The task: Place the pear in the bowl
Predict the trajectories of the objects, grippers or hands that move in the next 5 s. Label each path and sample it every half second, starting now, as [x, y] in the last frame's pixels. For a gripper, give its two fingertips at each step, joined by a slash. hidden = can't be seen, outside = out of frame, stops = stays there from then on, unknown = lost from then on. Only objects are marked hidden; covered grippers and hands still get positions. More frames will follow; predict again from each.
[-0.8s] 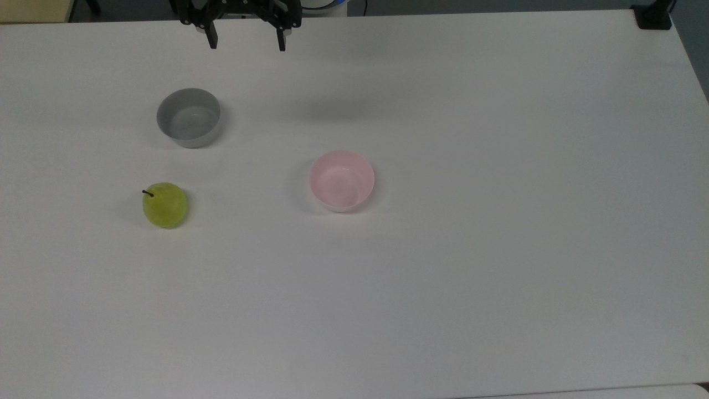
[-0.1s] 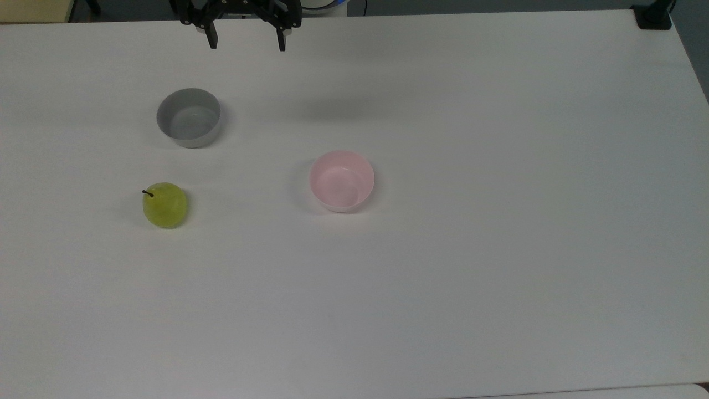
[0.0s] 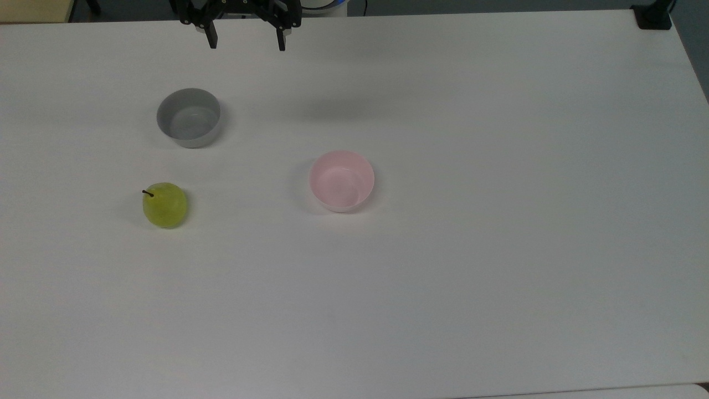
green pear: [165, 205] [165, 205] [165, 205] [165, 205] [165, 205] [165, 206] [164, 200] [184, 169] [246, 131] [302, 135] [333, 165]
gripper: [217, 45]/[281, 49] [200, 44]/[265, 45] [147, 52]/[212, 47] [121, 135]/[183, 132] [117, 181]/[175, 178] [123, 201]/[176, 199] [134, 205]/[164, 204] [140, 170]/[172, 168] [227, 123]/[259, 119] [281, 123]/[312, 122] [315, 168]/[343, 167]

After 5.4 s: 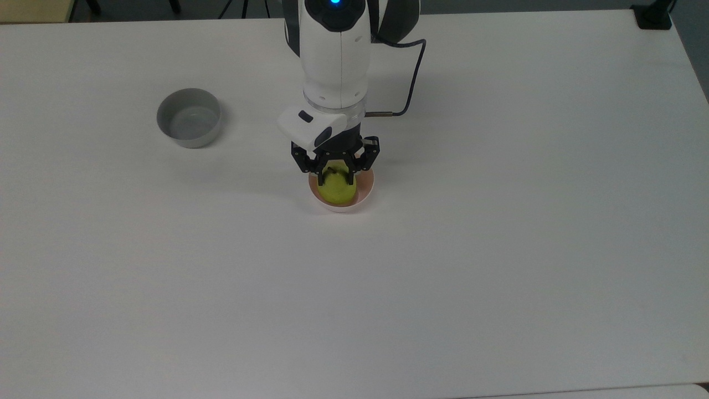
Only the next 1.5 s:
gripper: [317, 183]/[343, 183] [305, 182]/[351, 182] [288, 145]/[342, 147] [240, 40]/[301, 52]

